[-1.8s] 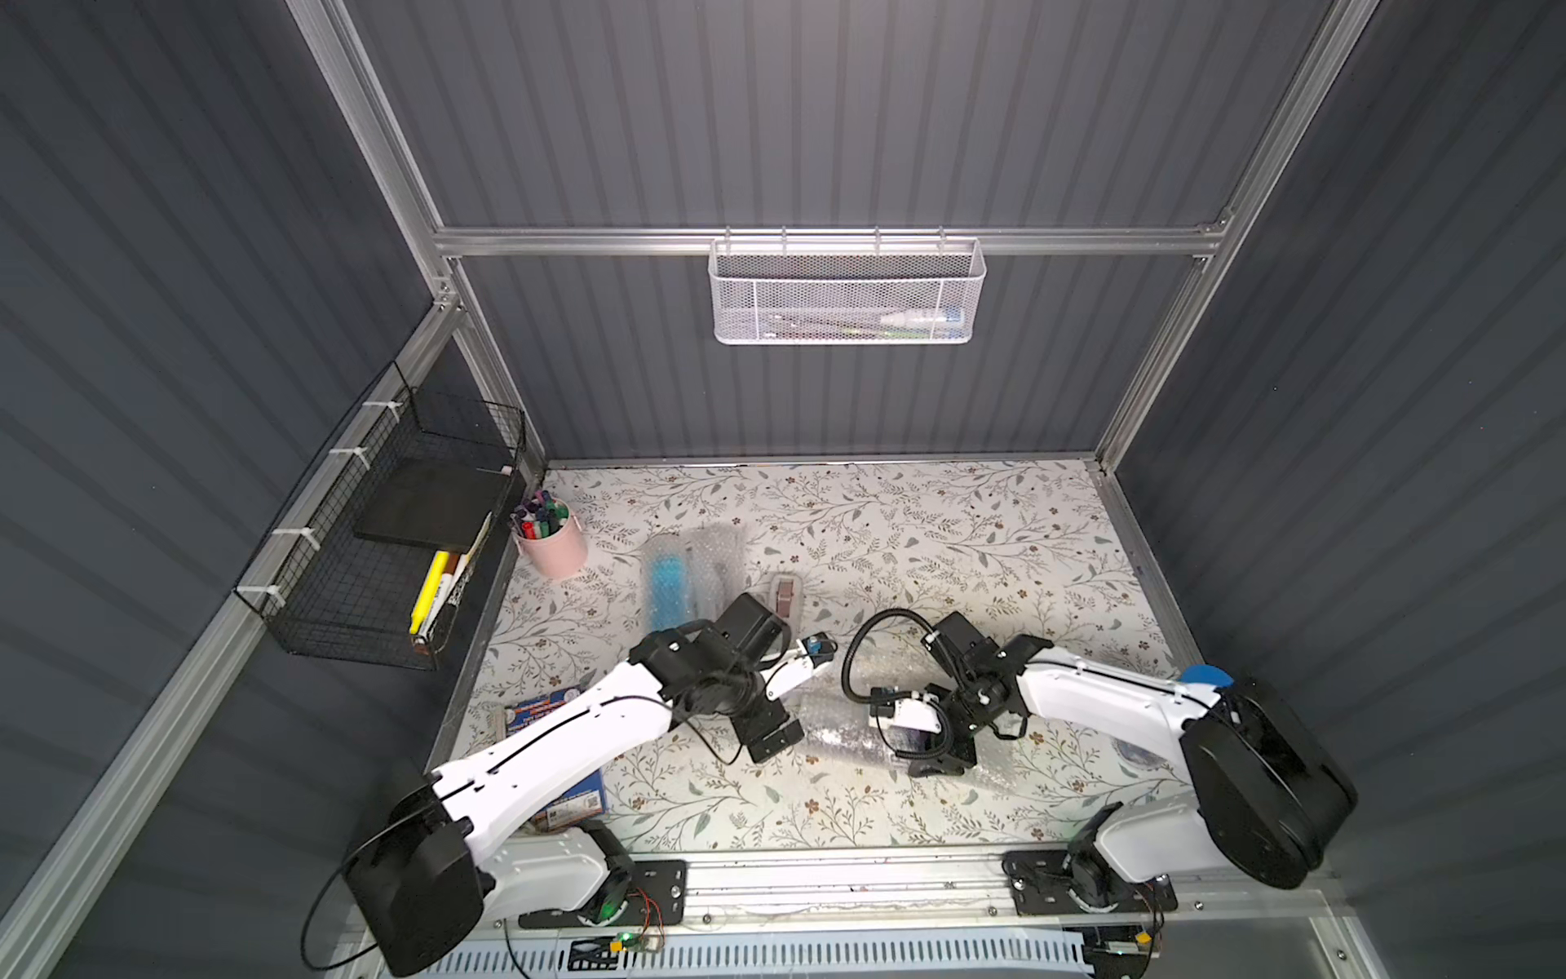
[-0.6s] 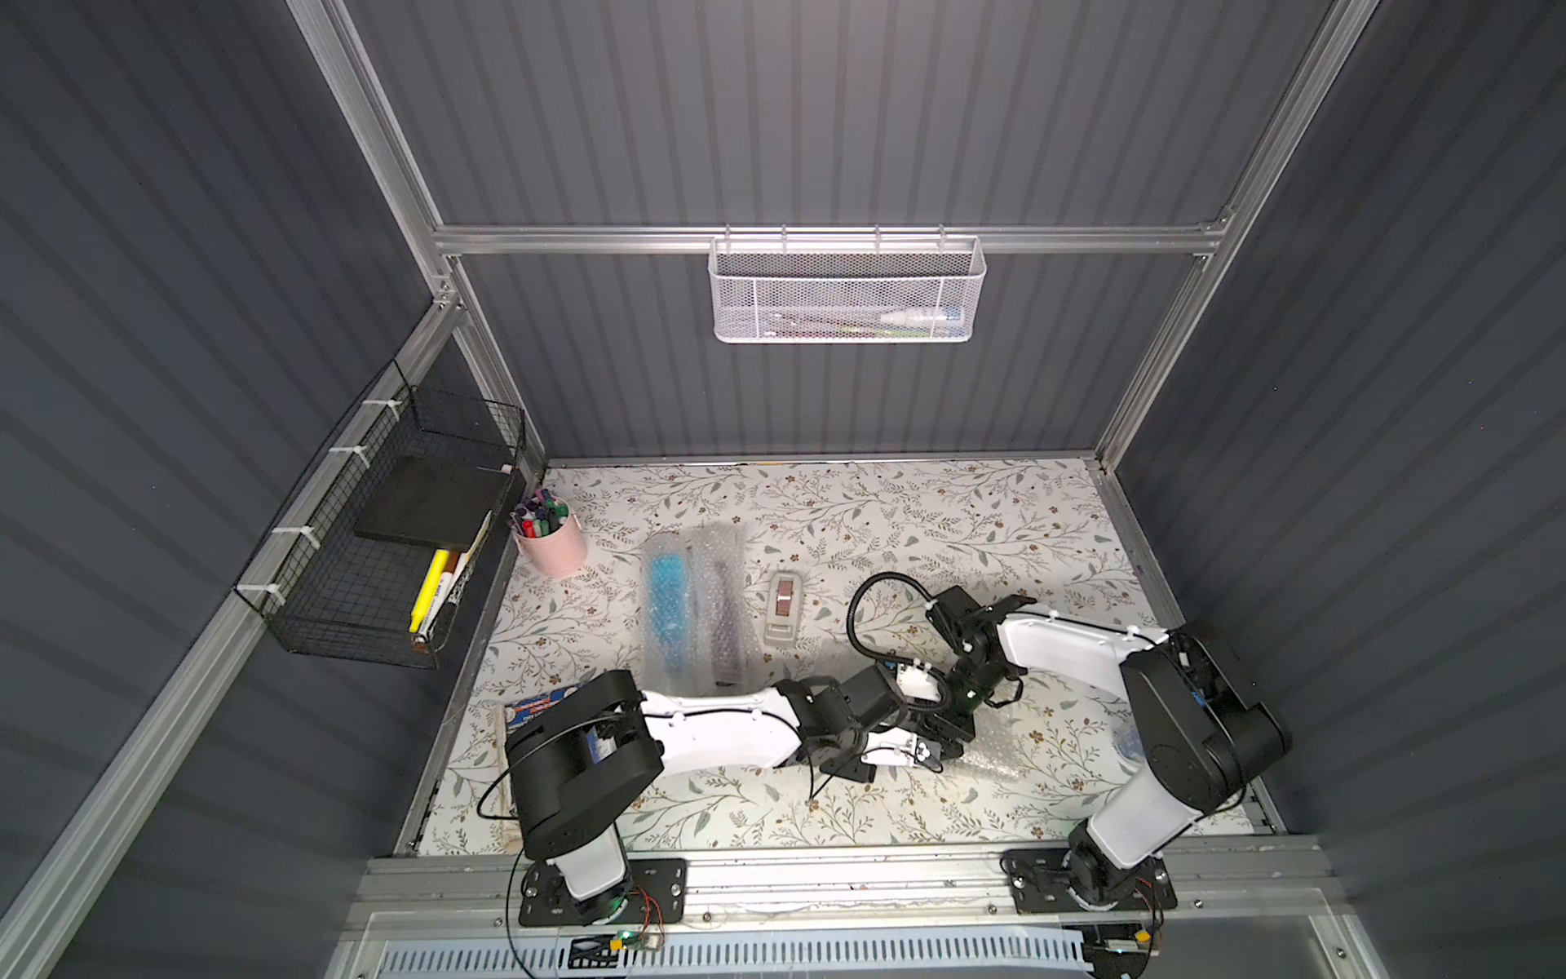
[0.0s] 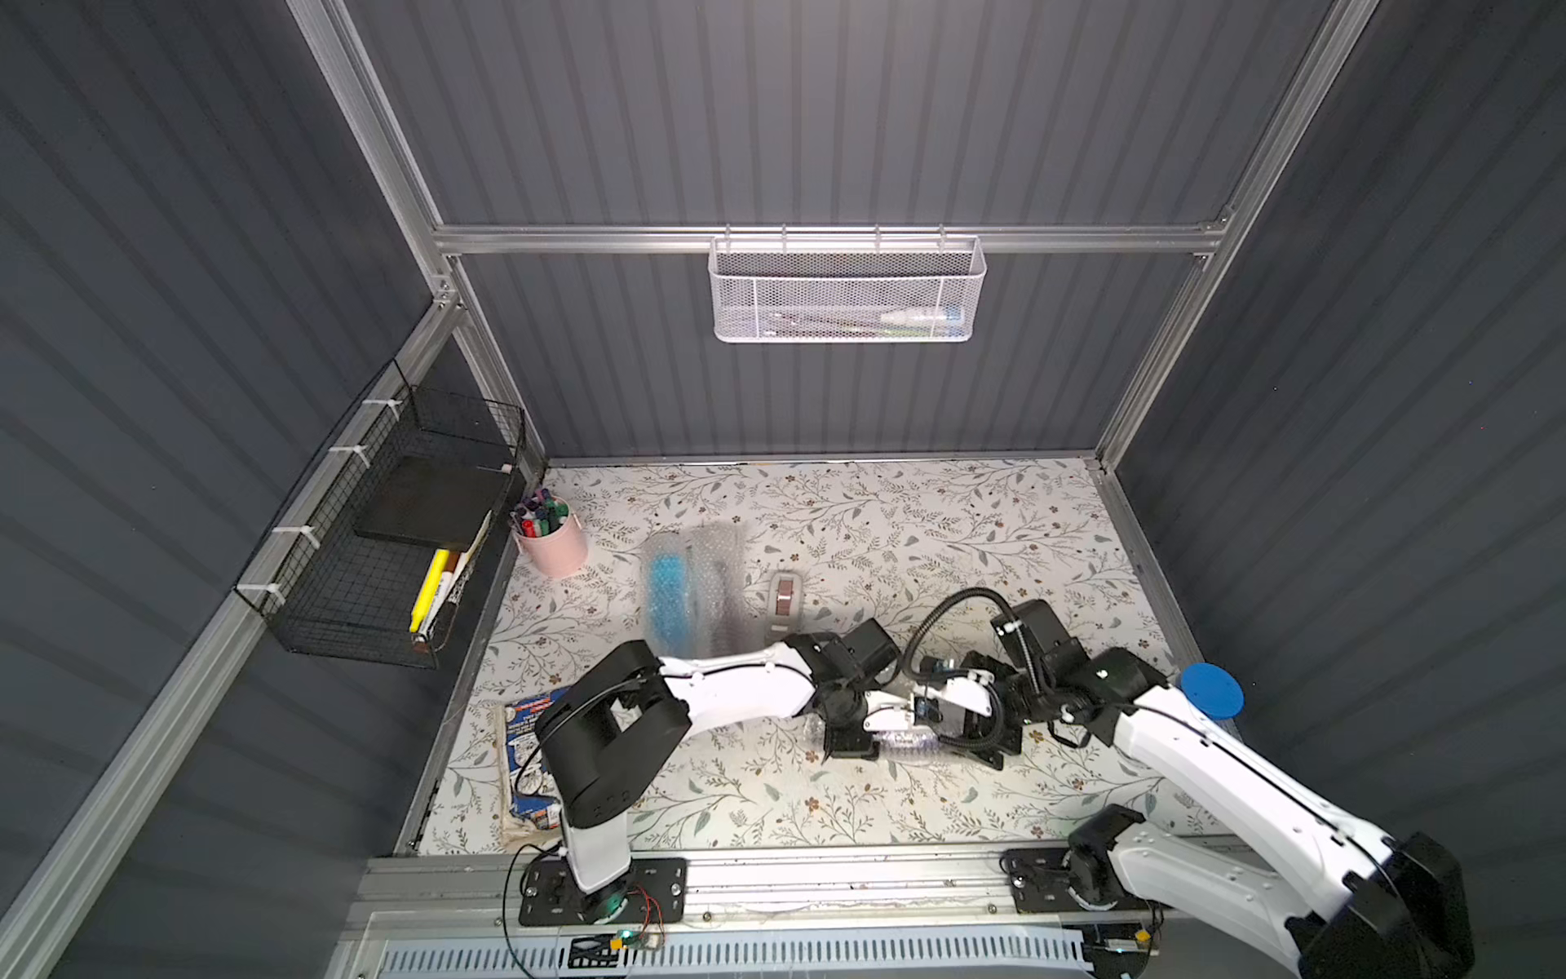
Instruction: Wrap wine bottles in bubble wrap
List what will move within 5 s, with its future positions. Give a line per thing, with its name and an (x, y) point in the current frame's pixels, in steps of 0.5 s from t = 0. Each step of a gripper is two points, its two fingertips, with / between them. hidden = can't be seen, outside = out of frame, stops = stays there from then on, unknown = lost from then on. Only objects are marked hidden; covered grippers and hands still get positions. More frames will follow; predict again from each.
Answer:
left gripper: (869, 756)/(881, 727) (871, 737)/(886, 729) (874, 746)/(886, 737) (857, 719)/(878, 707) (808, 720)/(842, 701) (826, 772)/(849, 740) (861, 782)/(874, 747) (875, 772)/(885, 738) (879, 768)/(889, 735) (878, 761)/(886, 732) (835, 689)/(860, 660)
right gripper: (944, 749)/(944, 717) (952, 707)/(976, 695) (893, 788)/(893, 751) (906, 768)/(906, 735) (909, 769)/(920, 742) (906, 769)/(923, 746) (913, 764)/(927, 741) (923, 755)/(934, 733) (937, 735)/(945, 716) (940, 700)/(954, 688) (908, 642)/(935, 660)

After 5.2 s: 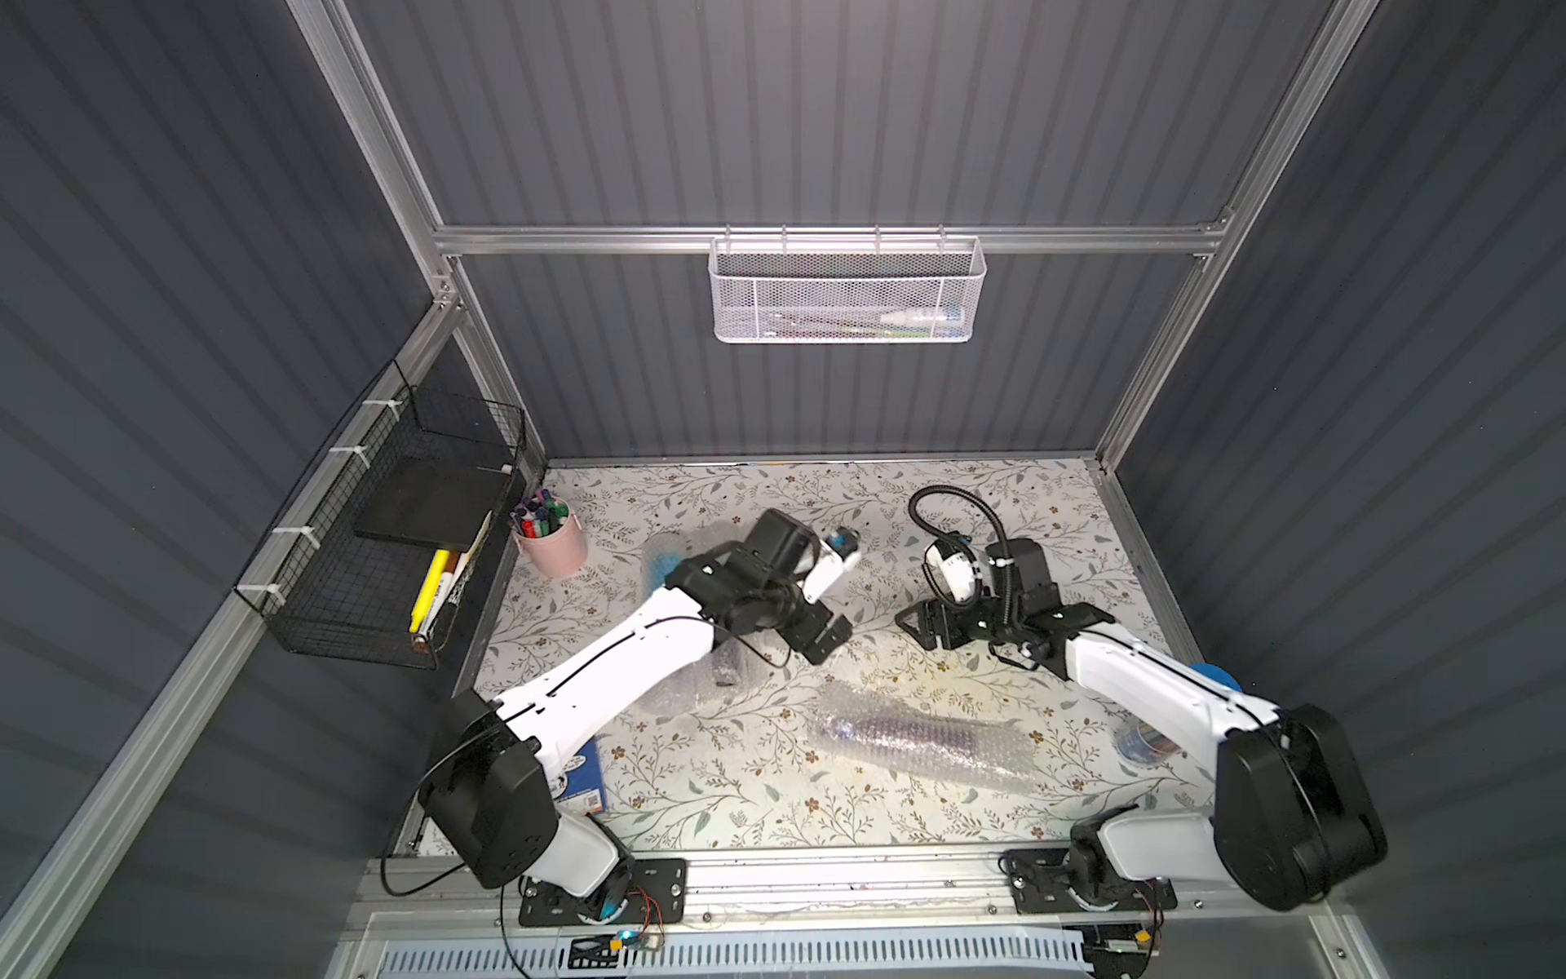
left gripper: (817, 661)/(849, 631) (786, 602)/(790, 587) (788, 614)/(790, 605) (793, 617)/(795, 609) (790, 619)/(792, 611) (787, 621)/(789, 613) (787, 624)/(790, 617) (785, 650)/(789, 641) (782, 671)/(787, 662) (775, 669)/(781, 660) (769, 666)/(777, 658)
right gripper: (896, 619)/(927, 649) (812, 600)/(827, 619) (800, 597)/(812, 614) (793, 592)/(805, 607) (792, 600)/(803, 614) (791, 608)/(801, 620) (791, 612)/(800, 625) (792, 615)/(802, 627) (794, 618)/(803, 630) (804, 621)/(814, 634) (797, 629)/(808, 642)

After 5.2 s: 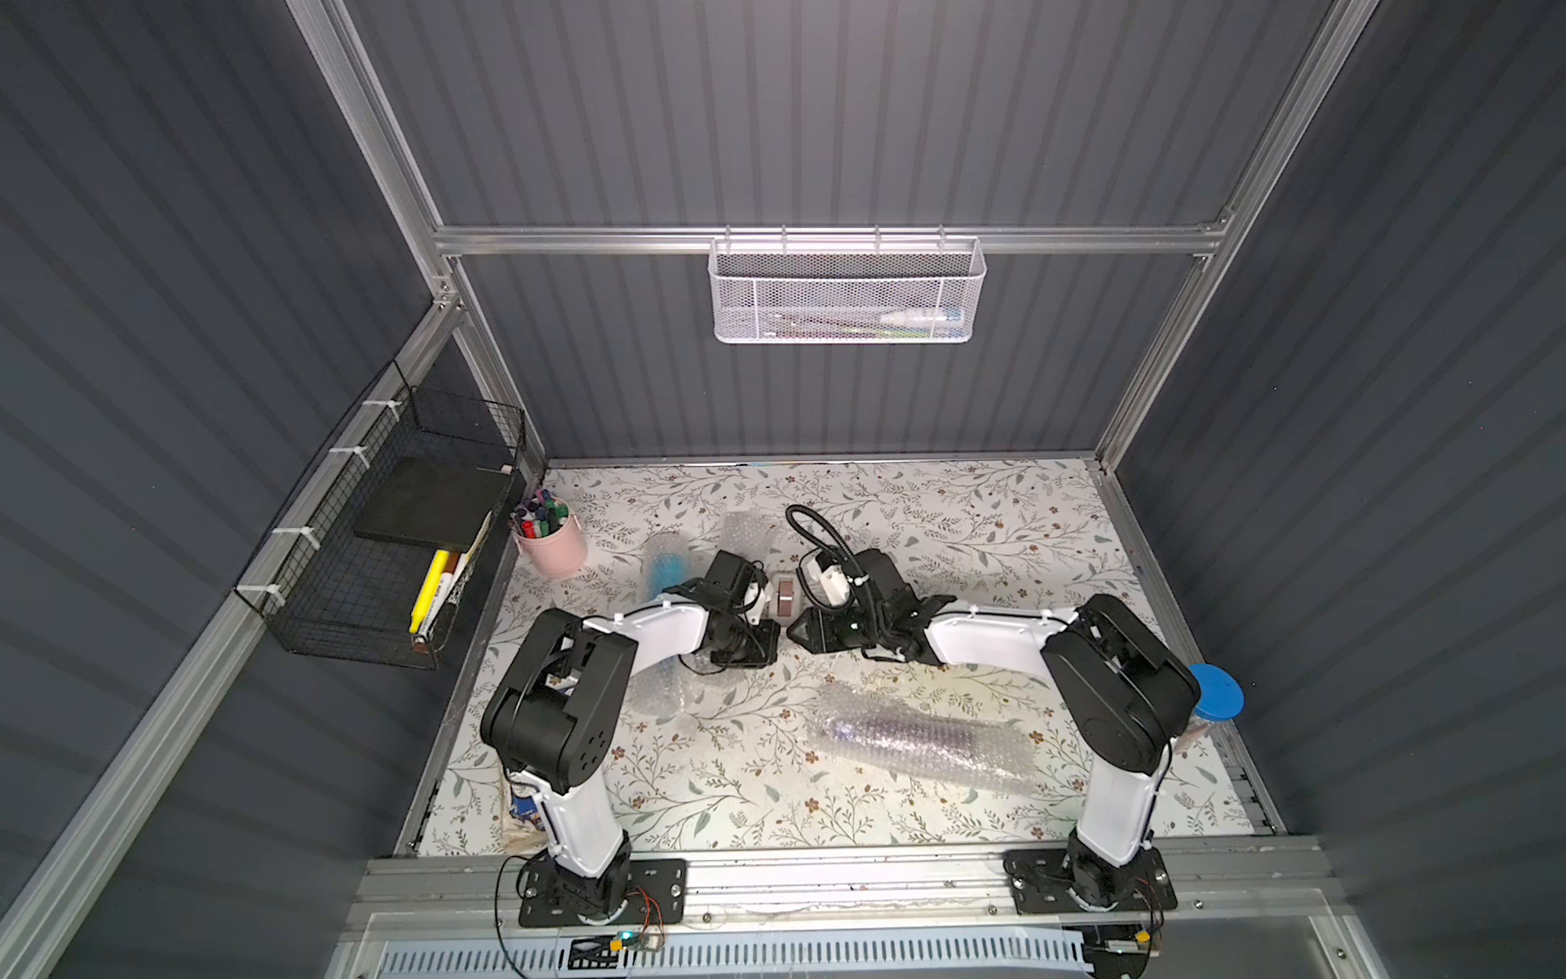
bubble-wrapped purple bottle: (927, 739) (927, 739) (927, 739) (927, 739) (927, 739) (927, 739) (927, 739) (927, 741) (919, 749) (900, 742) (884, 735)
left gripper: (768, 666)/(776, 658) (773, 678)/(779, 671) (777, 690)/(782, 683) (781, 685)/(786, 677) (785, 676)/(790, 668) (790, 668)/(794, 658) (790, 668)/(795, 658) (790, 670)/(797, 660) (791, 670)/(798, 661) (795, 665)/(800, 657) (803, 661)/(808, 653)
right gripper: (788, 634)/(800, 646) (790, 639)/(803, 653) (792, 645)/(807, 659) (823, 670)/(847, 681) (860, 700)/(897, 706) (898, 731)/(947, 732) (903, 743)/(955, 735) (903, 756)/(956, 748) (905, 773)/(958, 768) (897, 772)/(942, 767) (887, 764)/(927, 760)

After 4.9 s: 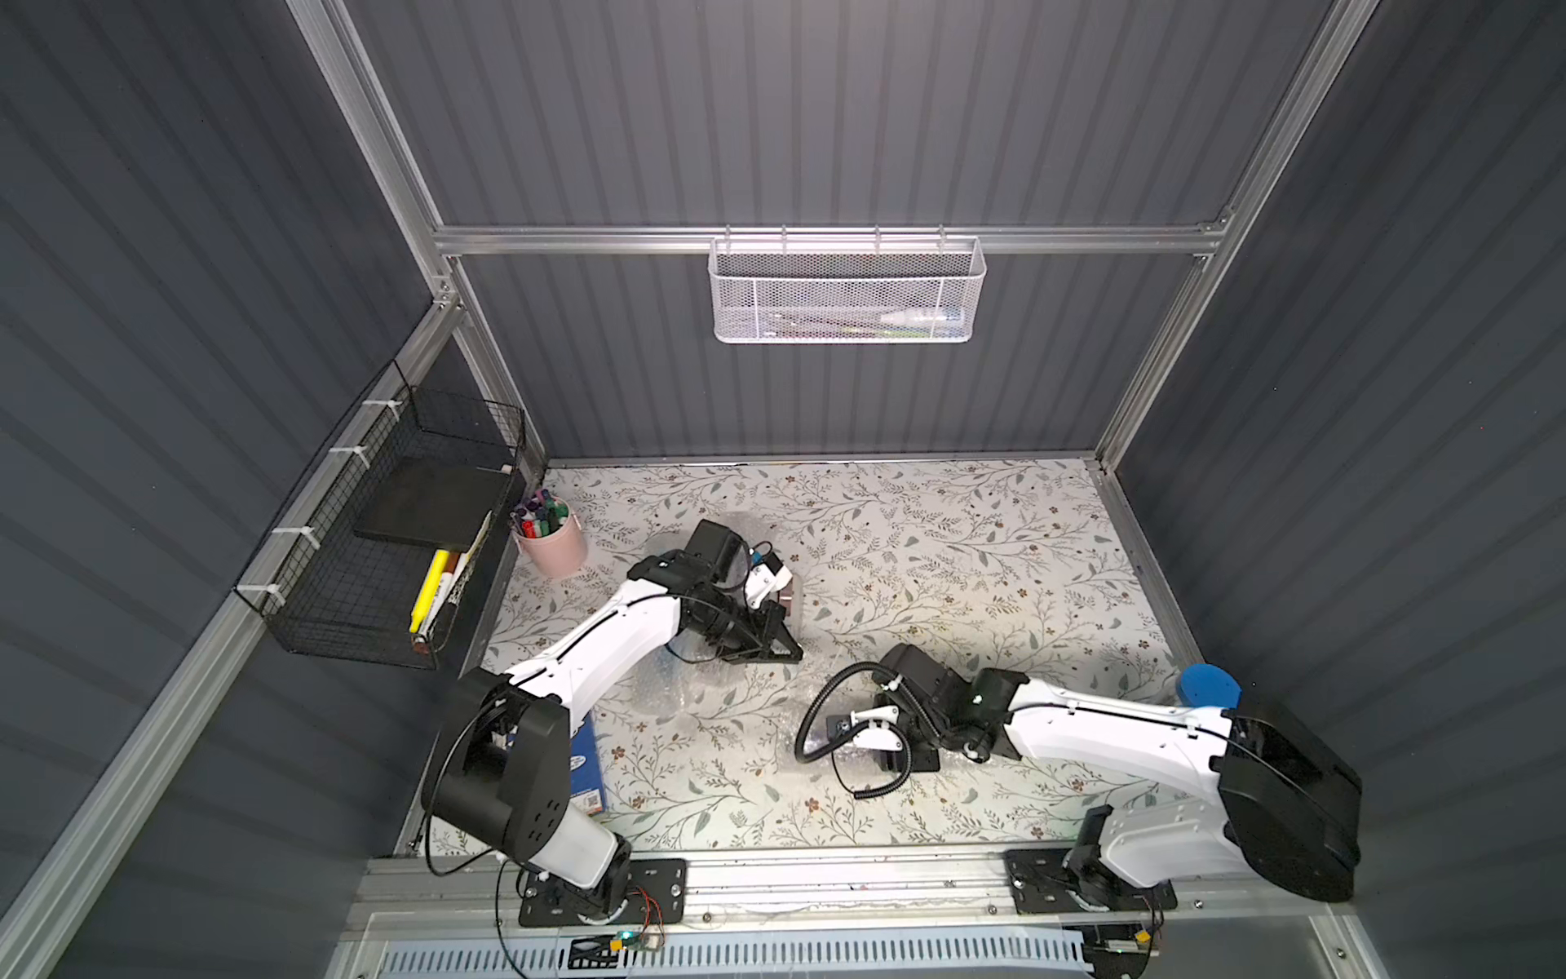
left gripper: (798, 661)/(803, 653) (824, 661)/(828, 653) (845, 671)/(851, 663) (847, 712)/(855, 705) (844, 725)/(851, 718) (846, 737)/(853, 730) stops
right gripper: (891, 771)/(930, 766) (870, 738)/(914, 736) (854, 714)/(902, 715) (857, 721)/(908, 728) (859, 724)/(910, 732) (860, 724)/(911, 729) (863, 721)/(919, 727) (860, 727)/(923, 753) (857, 727)/(921, 760) (854, 723)/(913, 754) (852, 718)/(908, 748)

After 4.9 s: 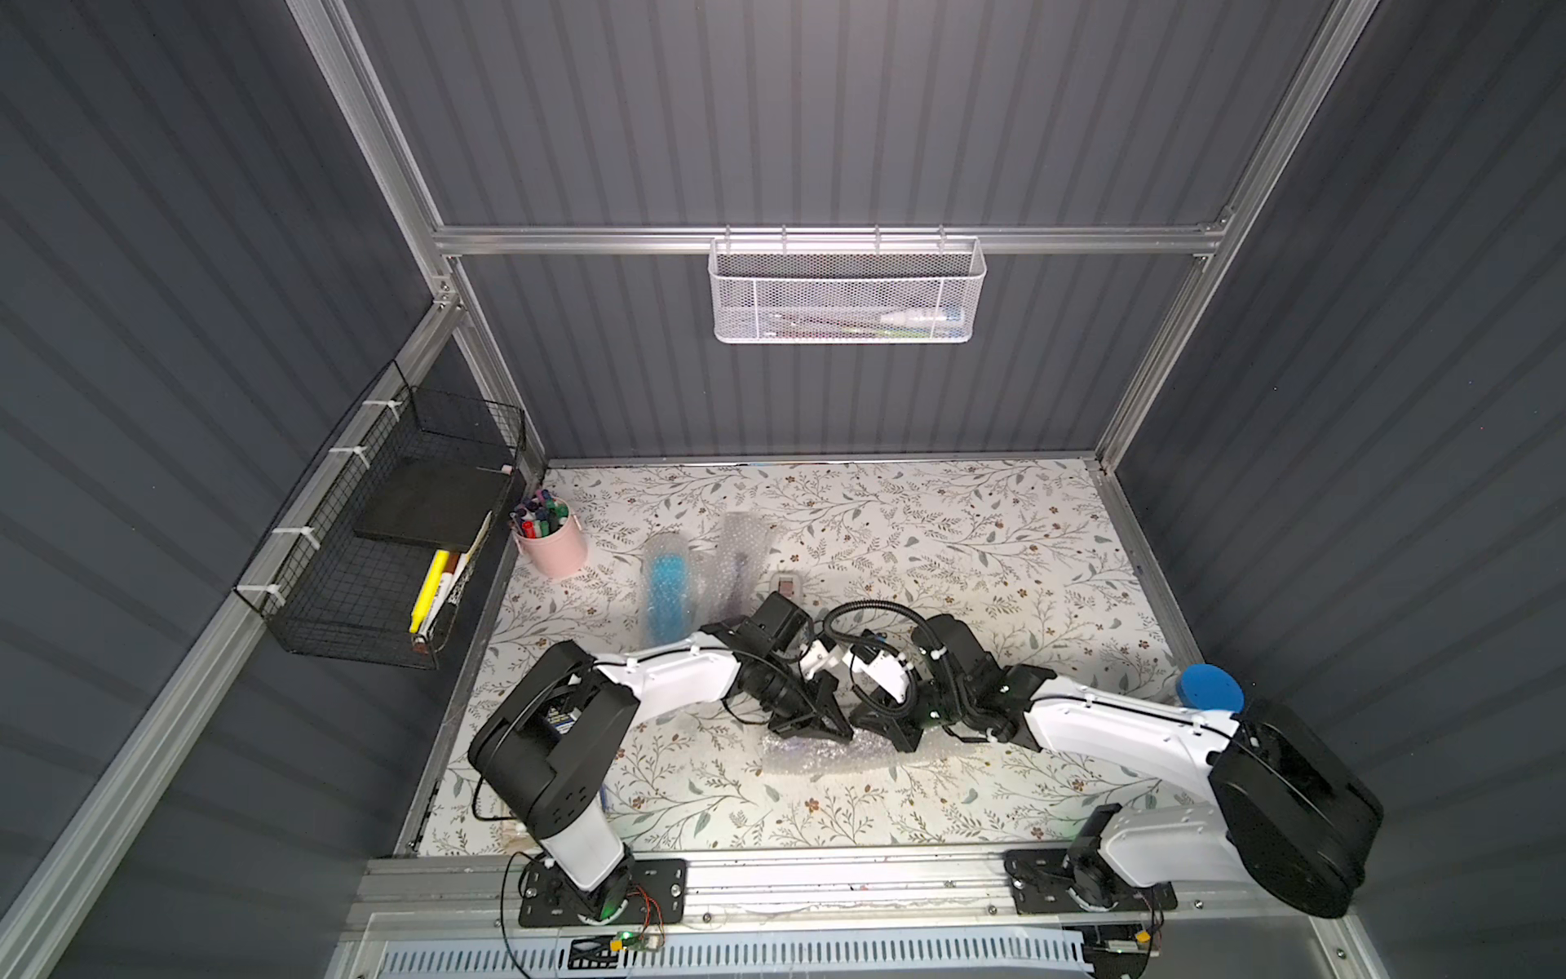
left gripper: (847, 742)/(854, 734) (849, 748)/(856, 741) (848, 755)/(856, 748) (844, 762)/(854, 754) (841, 763)/(851, 756) (840, 762)/(850, 755) (839, 761)/(849, 754) (830, 774)/(841, 767) (811, 767)/(824, 757) (786, 703)/(802, 689) (748, 663)/(763, 647)
right gripper: (851, 720)/(908, 749) (854, 715)/(908, 744) (854, 715)/(908, 744) (853, 716)/(908, 744) (851, 718)/(908, 745) (851, 720)/(909, 747) (851, 722)/(910, 749) (850, 724)/(910, 747) (846, 727)/(906, 744) (844, 751)/(900, 757) (831, 766)/(893, 775)

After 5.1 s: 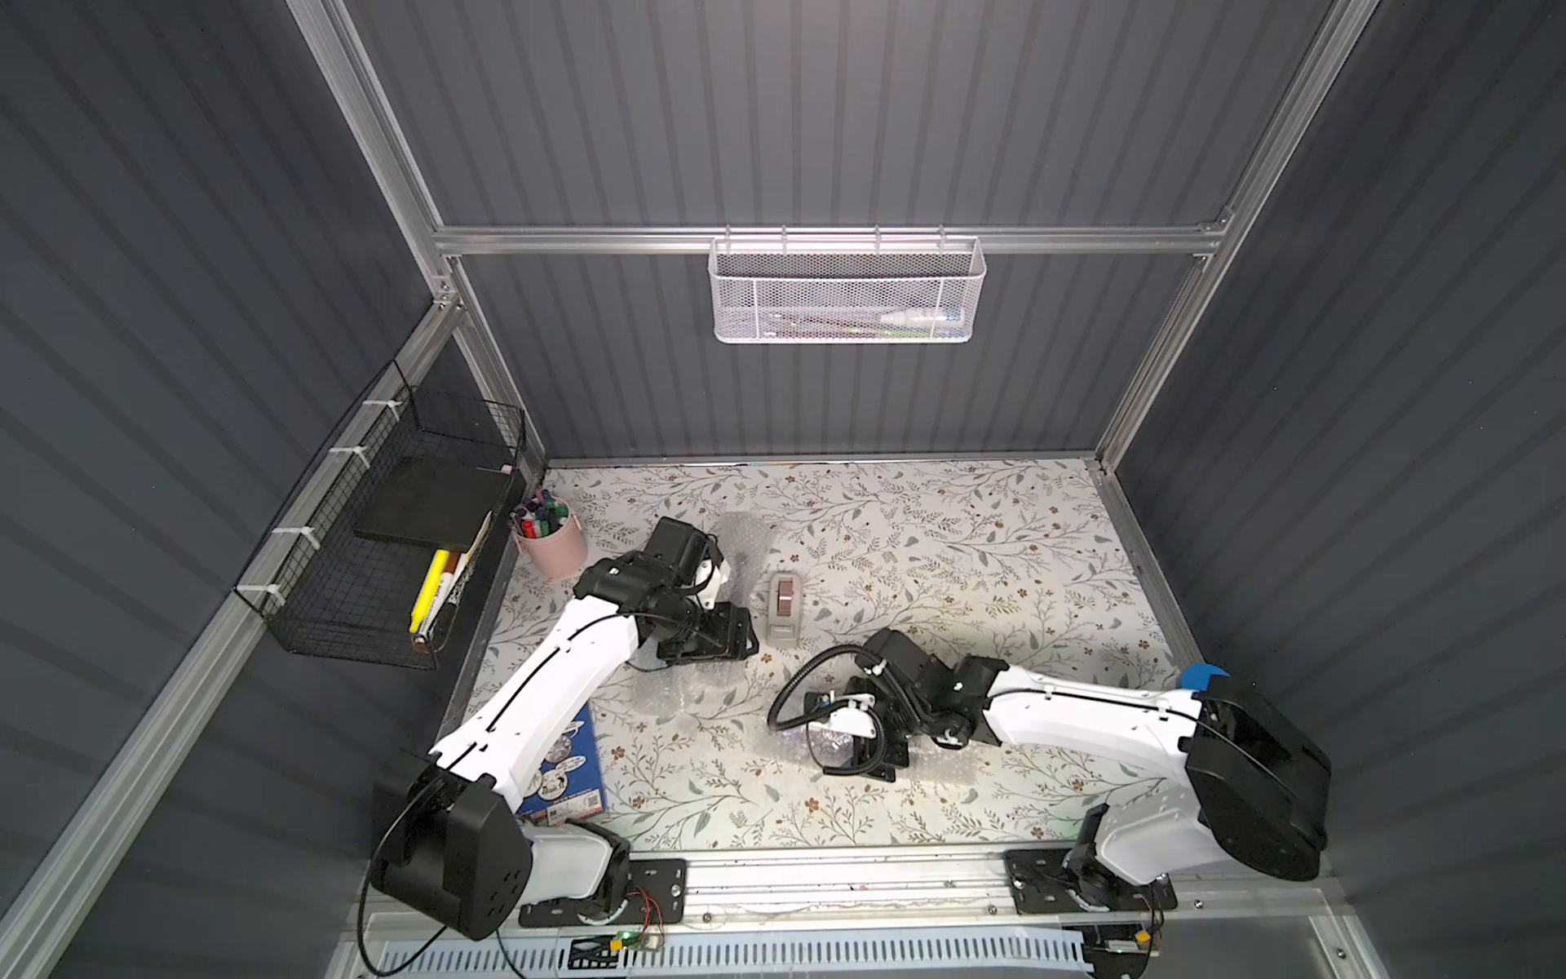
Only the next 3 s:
bubble-wrapped purple bottle: (861, 742) (861, 739) (858, 699) (854, 659) (851, 625) stops
left gripper: (741, 658)/(756, 641) (739, 658)/(754, 641) (727, 638)/(735, 612) (715, 618)/(717, 582) (693, 601)/(691, 557) (650, 597)/(648, 555) (658, 605)/(656, 563)
right gripper: (827, 769)/(891, 778) (832, 756)/(893, 769) (836, 697)/(879, 692) (841, 637)/(865, 615) (872, 590)/(880, 568) (987, 587)/(991, 624) (1008, 575)/(1011, 614)

